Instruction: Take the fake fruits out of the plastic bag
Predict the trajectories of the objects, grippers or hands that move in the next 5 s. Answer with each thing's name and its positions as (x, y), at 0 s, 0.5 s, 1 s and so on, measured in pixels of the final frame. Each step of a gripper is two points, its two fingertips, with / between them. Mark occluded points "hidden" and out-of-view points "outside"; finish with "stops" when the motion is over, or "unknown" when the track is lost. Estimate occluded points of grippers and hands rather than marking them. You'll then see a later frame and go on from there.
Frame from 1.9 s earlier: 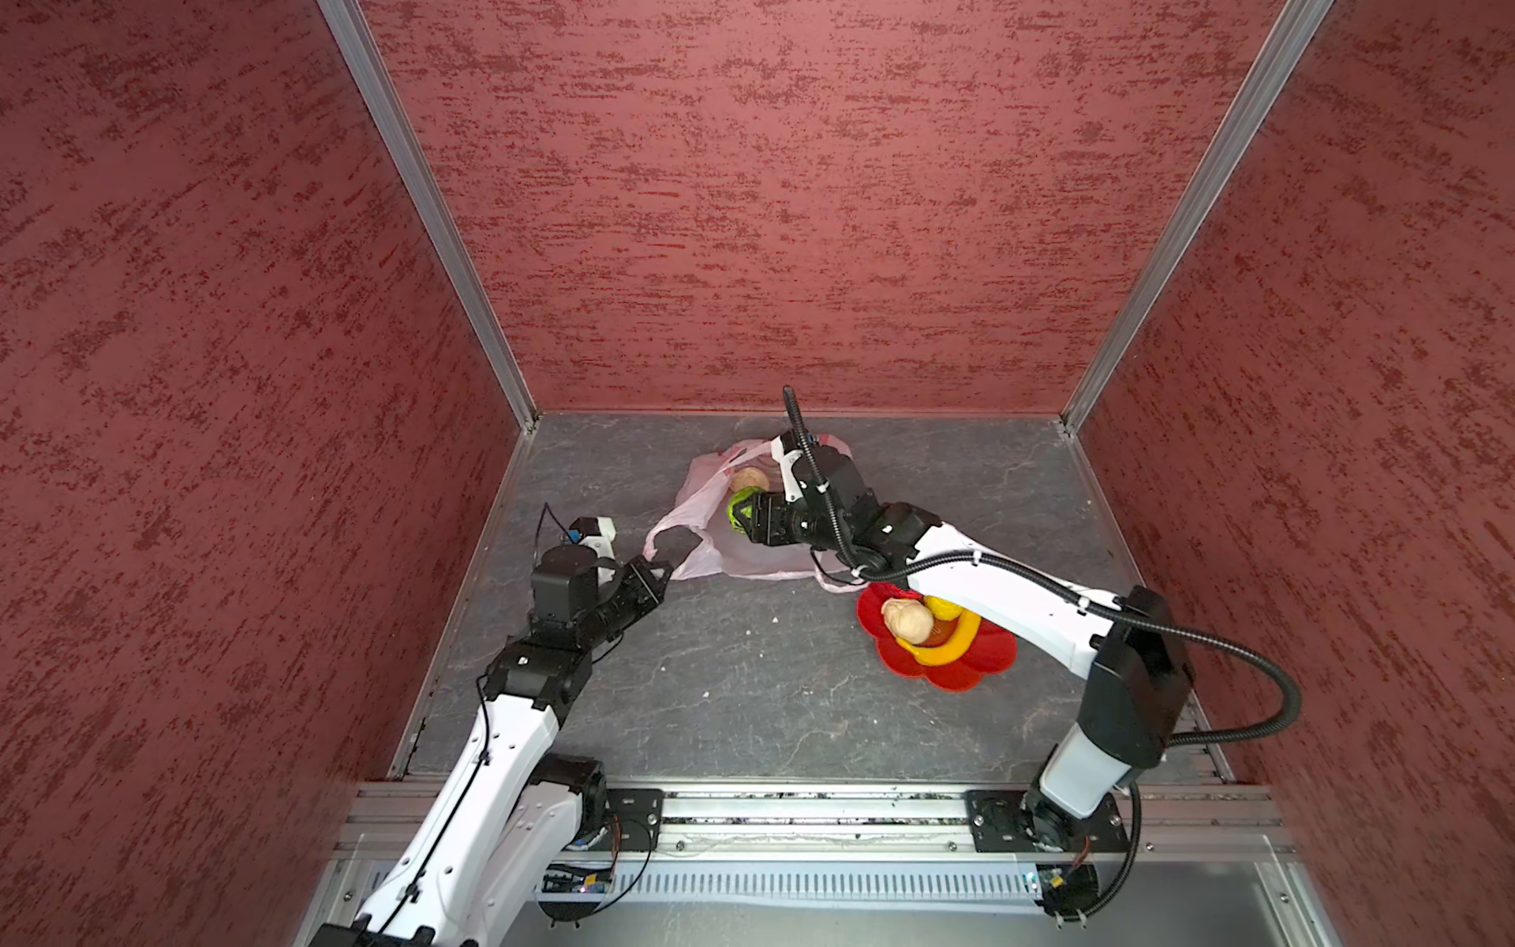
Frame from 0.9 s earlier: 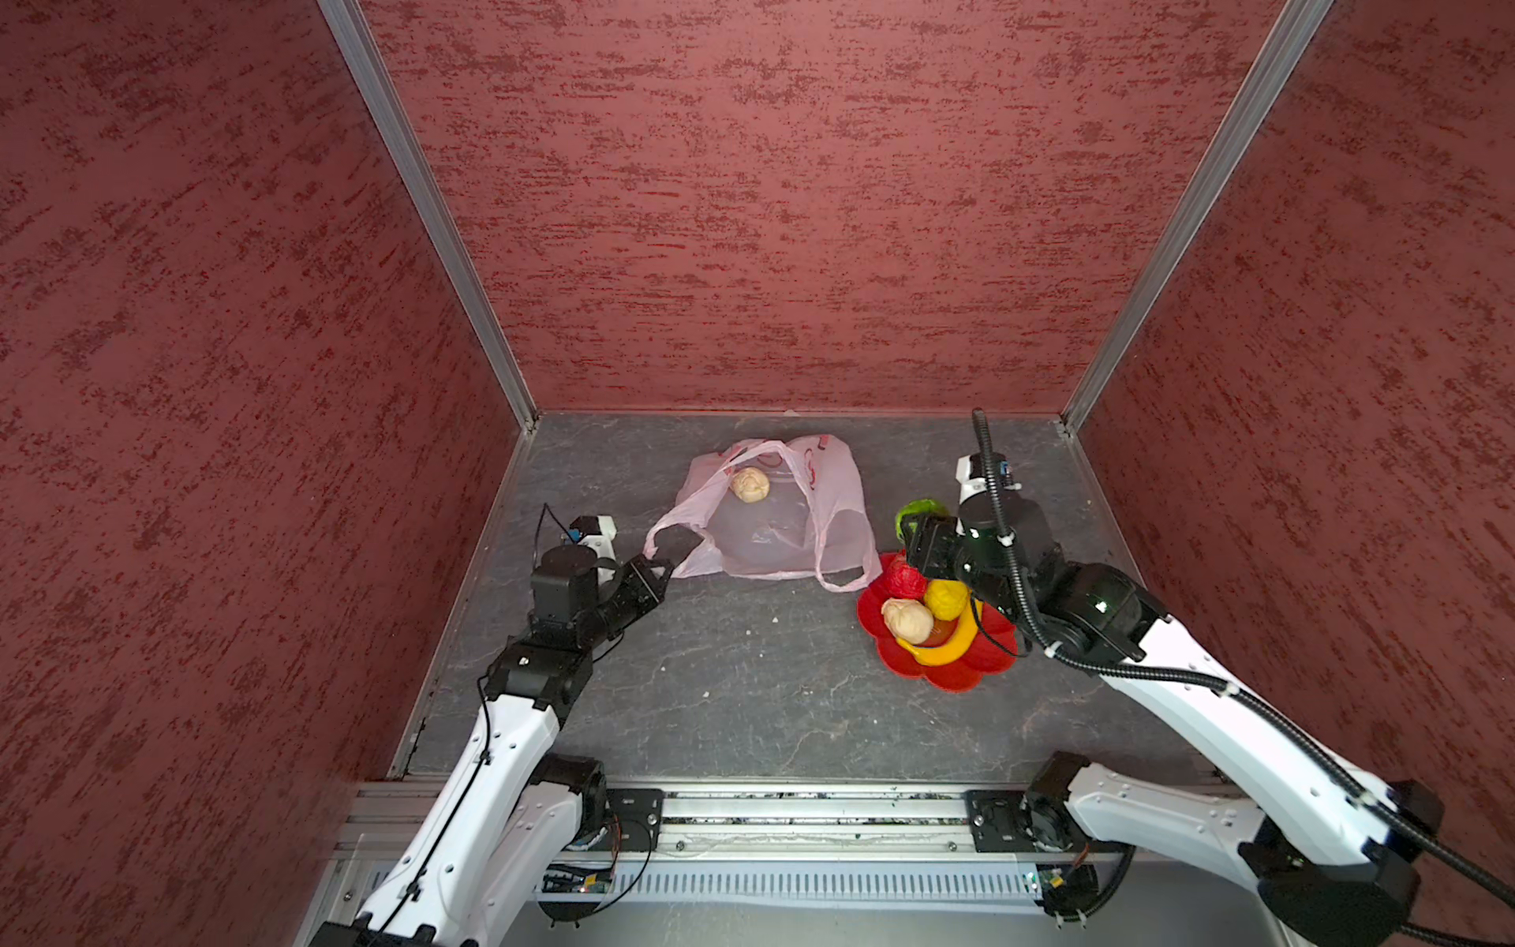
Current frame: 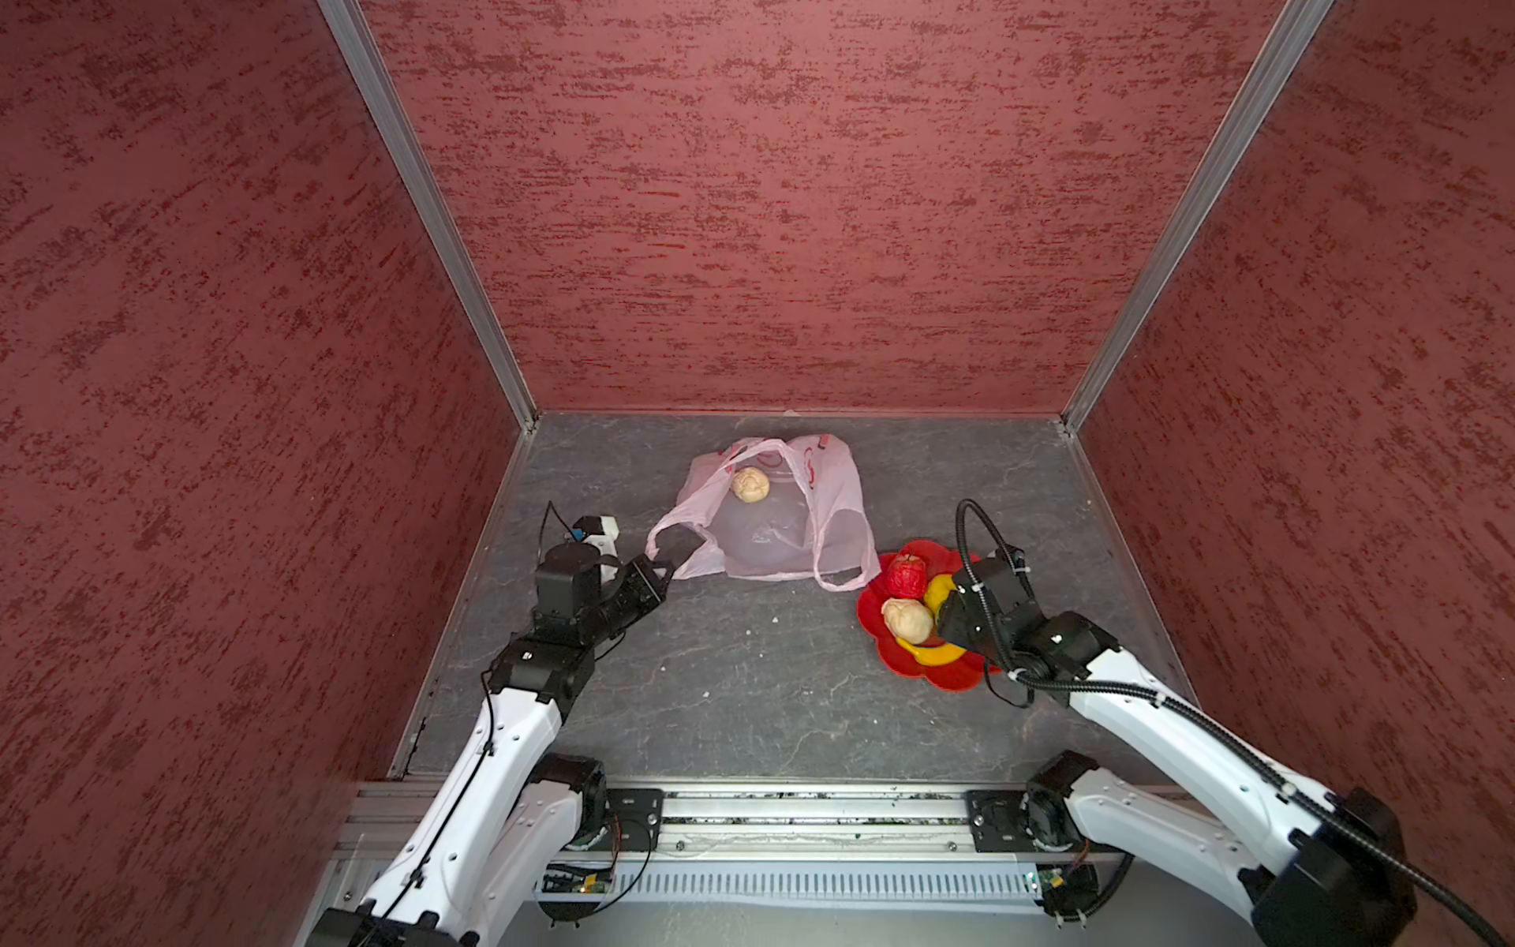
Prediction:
robot's left gripper: (673, 566)/(673, 566) (673, 566)/(673, 566) (673, 566)/(673, 566) (673, 566)/(673, 566) (673, 566)/(673, 566) (673, 566)/(673, 566) (673, 567)/(673, 567) (678, 557)/(679, 557) (684, 535)/(684, 535) (681, 523)/(681, 523) (679, 509)/(680, 509)
robot's right gripper: (943, 611)/(980, 625) (938, 613)/(974, 628) (939, 617)/(975, 632) (939, 616)/(974, 631) (937, 615)/(977, 632) (933, 609)/(981, 629) (938, 584)/(988, 601) (906, 522)/(934, 524) (766, 514)/(779, 509) (751, 523)/(759, 519) (754, 515)/(764, 511)

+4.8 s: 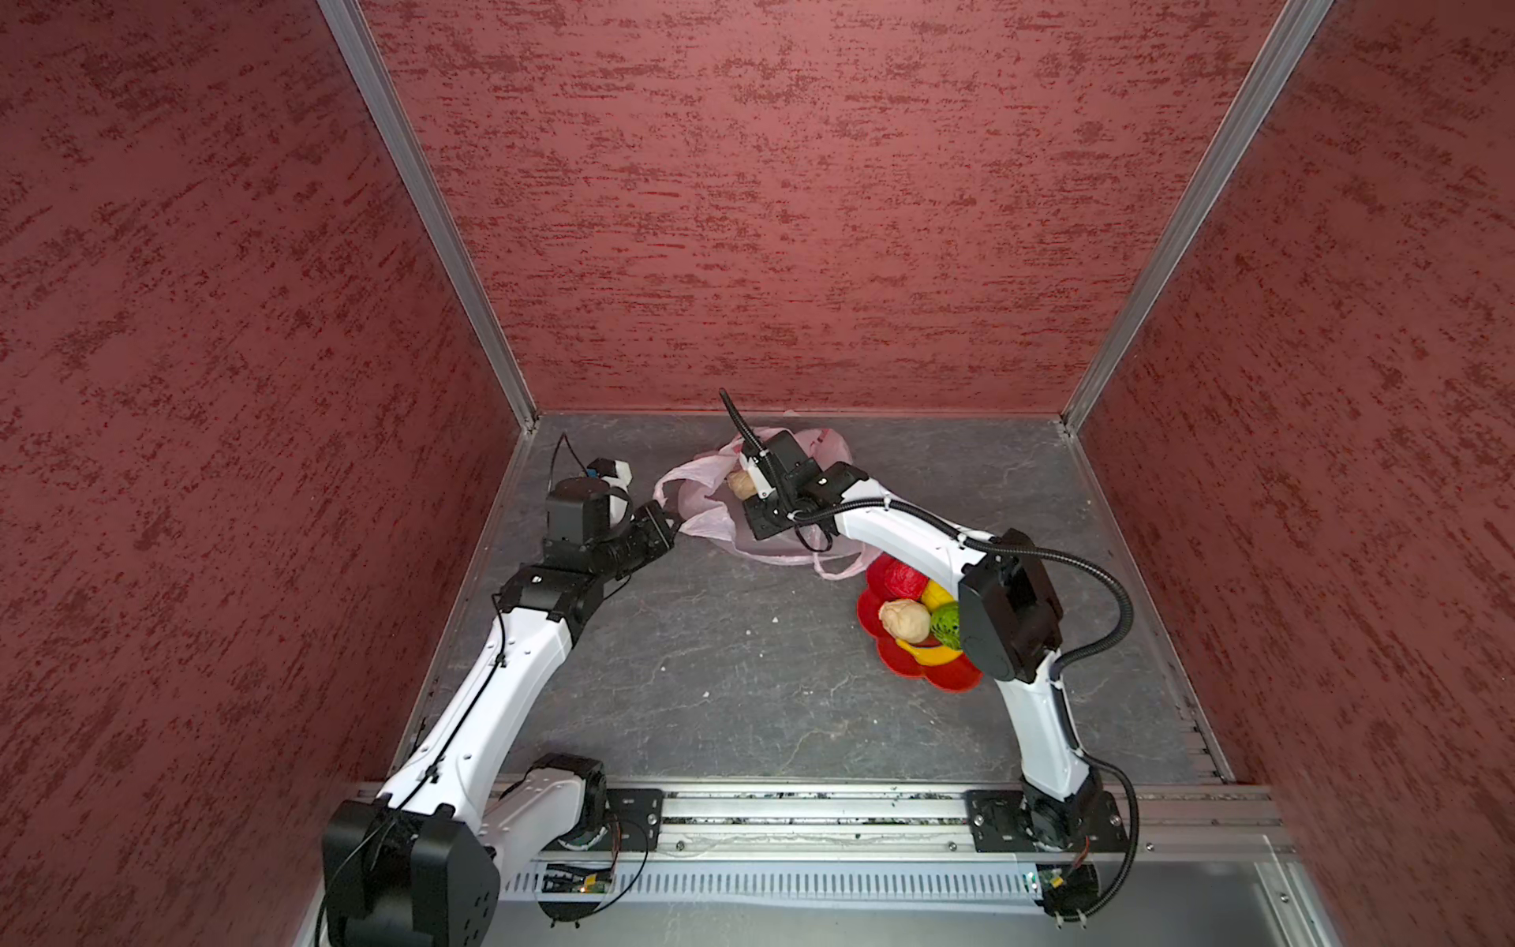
pink plastic bag: (767, 495) (765, 490) (762, 483) (764, 480) (768, 476) (773, 475) (775, 477) (778, 480) (775, 504) (757, 549) (744, 555)
cream pear-shaped fruit: (743, 485) (743, 483) hidden hidden hidden hidden hidden hidden (759, 481) (743, 521) hidden
robot's left gripper: (679, 518)/(680, 518) (676, 504)/(676, 504) (676, 511)/(676, 511) (685, 503)/(685, 503) (694, 502)/(695, 502) (704, 508)/(704, 508) (698, 522)/(698, 521) (701, 527)/(701, 527) (690, 559)/(690, 558) (664, 646)/(664, 646) (663, 645)/(664, 645)
robot's right gripper: (753, 517)/(762, 513) (755, 504)/(768, 500) (739, 488)/(770, 485) (743, 479)/(780, 481) (747, 473)/(783, 478) (754, 466)/(780, 471) (759, 467)/(778, 471) (752, 472)/(781, 478) (754, 504)/(785, 510) (739, 556)/(776, 559) (709, 529)/(749, 534)

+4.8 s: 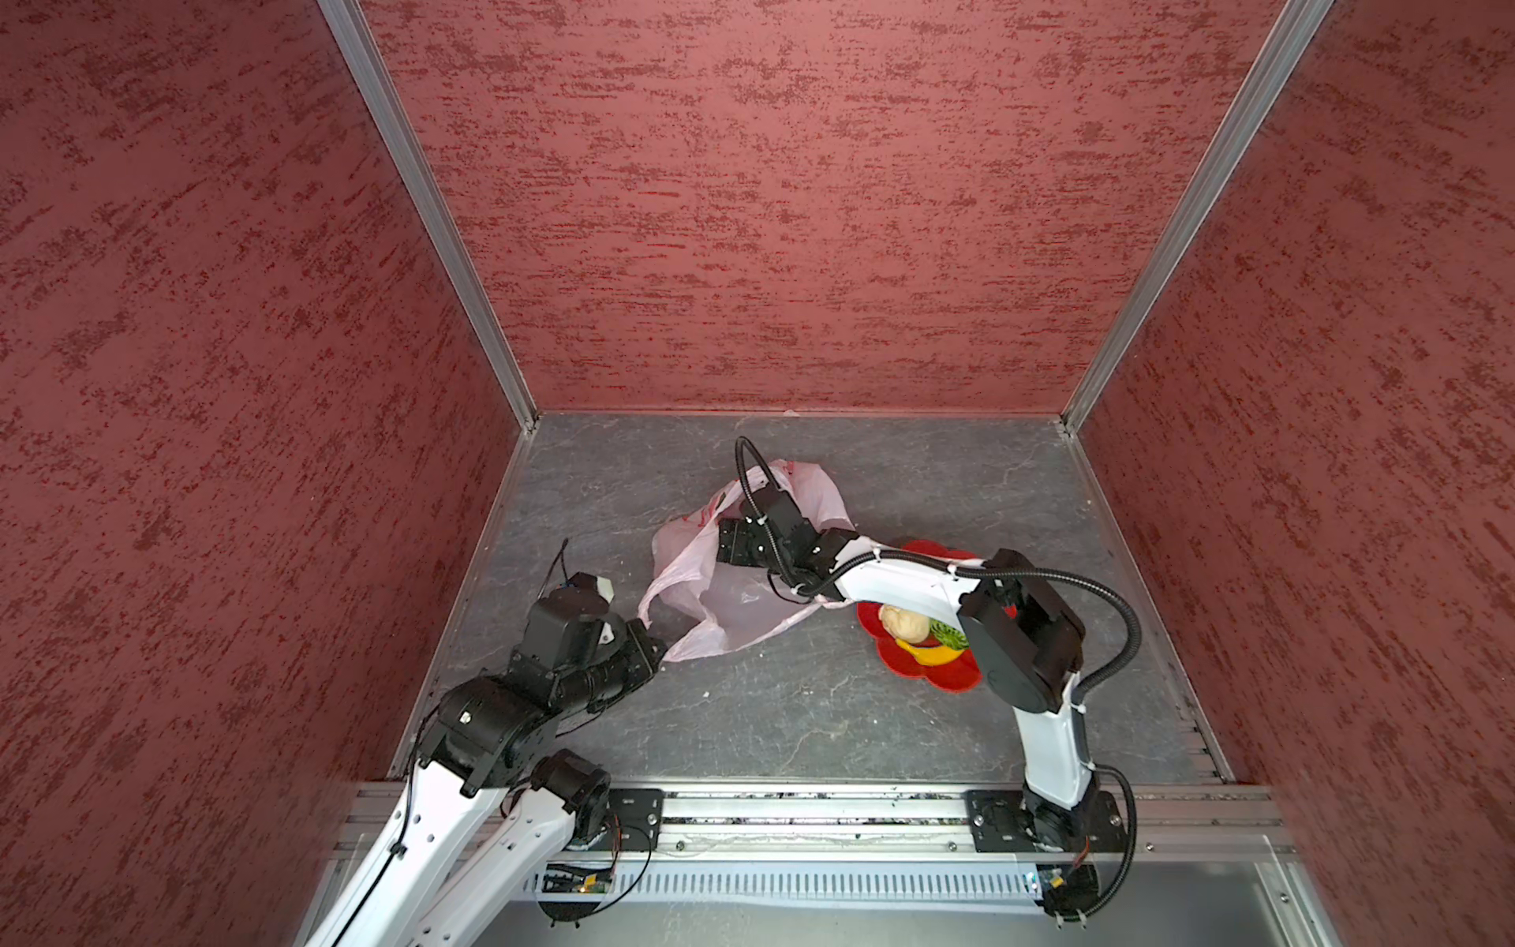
pink plastic bag: (746, 559) (740, 547) (733, 539) (726, 536) (721, 533) (722, 533) (727, 540) (748, 542) (760, 526) (755, 512) (745, 501)
robot's left gripper: (665, 648)/(665, 647) (666, 628)/(666, 628) (677, 633)/(678, 633) (689, 647)/(690, 647) (693, 647)/(694, 646) (686, 646)/(687, 646) (667, 655)/(667, 655) (666, 637)/(666, 637) (669, 603)/(669, 602) (663, 575)/(664, 575) (661, 540)/(661, 540)
robot's right gripper: (715, 533)/(755, 538) (706, 529)/(746, 534) (697, 523)/(736, 529) (687, 525)/(724, 531) (679, 517)/(711, 524) (687, 517)/(709, 522) (708, 519)/(729, 526) (722, 529)/(742, 535) (728, 526)/(749, 530) (740, 527)/(762, 528) (739, 514)/(762, 512)

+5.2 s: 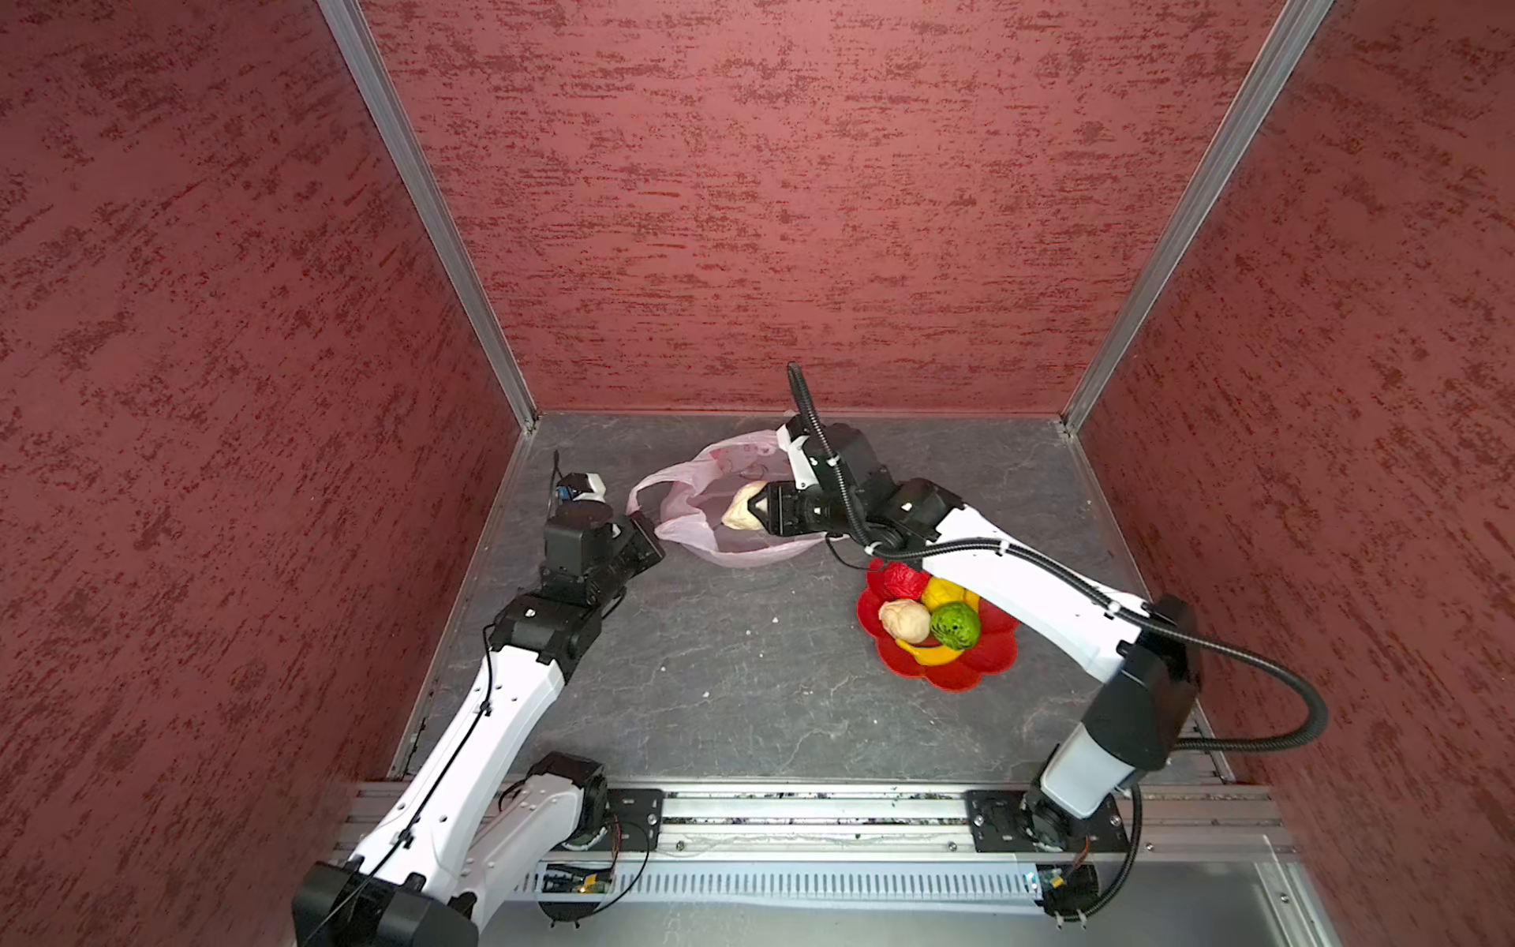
cream pear-shaped fruit: (750, 507) (864, 495) (930, 542) (921, 585) (921, 588) (923, 590) (927, 590) (928, 590) (928, 590) (928, 590) (906, 583)
robot's left gripper: (650, 523)/(650, 522) (612, 499)/(612, 499) (623, 498)/(623, 498) (630, 501)/(630, 501) (633, 499)/(633, 498) (637, 496)/(637, 496) (646, 488)/(653, 483) (628, 491)/(674, 464) (600, 529)/(651, 501) (602, 547)/(652, 518) (609, 547)/(657, 519)
robot's right gripper: (752, 504)/(776, 501) (865, 494)/(892, 496) (928, 539)/(956, 544) (915, 583)/(942, 587) (917, 585)/(943, 590) (916, 581)/(956, 590) (959, 543)/(1004, 562) (997, 563)/(1035, 591) (1001, 572)/(1033, 599) (998, 587)/(1023, 616) (971, 589)/(990, 617)

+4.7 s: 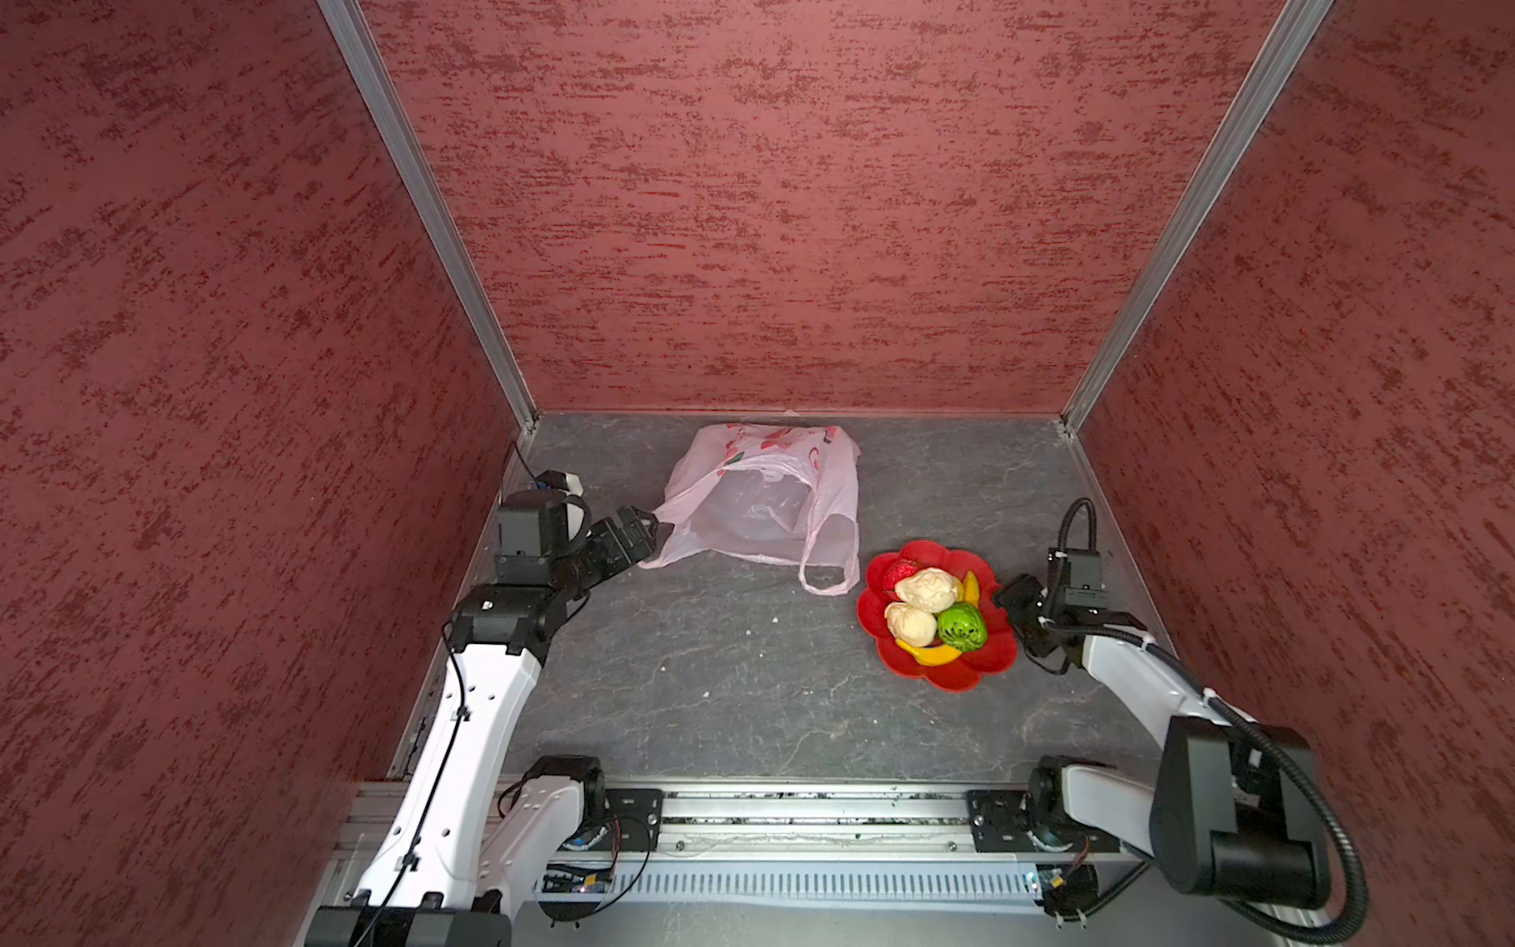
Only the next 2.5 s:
green bumpy fruit: (961, 627) (928, 618) (900, 618) stops
cream pear-shaped fruit: (928, 590) (895, 580) (855, 563) stops
red flower-shaped bowl: (937, 616) (900, 604) (857, 590) stops
round beige fruit: (909, 623) (874, 611) (833, 599) stops
yellow banana: (949, 634) (911, 623) (869, 606) stops
red apple: (902, 575) (866, 563) (805, 575) stops
robot's left gripper: (604, 548)/(654, 519) (612, 552)/(660, 524) (615, 554)/(661, 527) (575, 523)/(625, 491) (541, 548)/(595, 517) (553, 545)/(608, 526)
robot's right gripper: (993, 593)/(1014, 623) (948, 587)/(967, 613) (900, 575)/(919, 599) (936, 521)/(971, 551) (986, 518)/(1038, 540) (987, 522)/(1044, 533)

